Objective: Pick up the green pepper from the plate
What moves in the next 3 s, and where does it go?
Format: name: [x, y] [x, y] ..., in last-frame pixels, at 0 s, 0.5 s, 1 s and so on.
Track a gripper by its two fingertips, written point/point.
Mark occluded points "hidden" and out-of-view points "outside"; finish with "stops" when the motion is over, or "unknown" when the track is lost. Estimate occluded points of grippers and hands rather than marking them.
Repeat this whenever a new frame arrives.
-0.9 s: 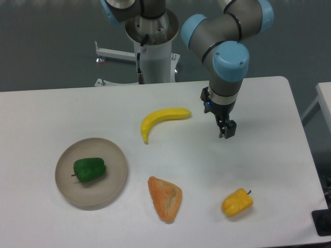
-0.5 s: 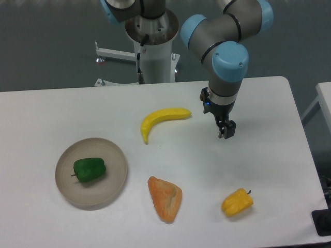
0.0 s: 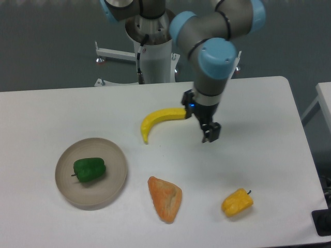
green pepper: [89, 169] [89, 169] [89, 169] [89, 169] [100, 164] [123, 155] [174, 136]
gripper: [205, 141]/[188, 119] [152, 150]/[135, 128] [107, 169]/[93, 147] [95, 175]/[83, 153] [95, 184]/[83, 162] [119, 163]/[114, 158] [189, 136]/[183, 131]

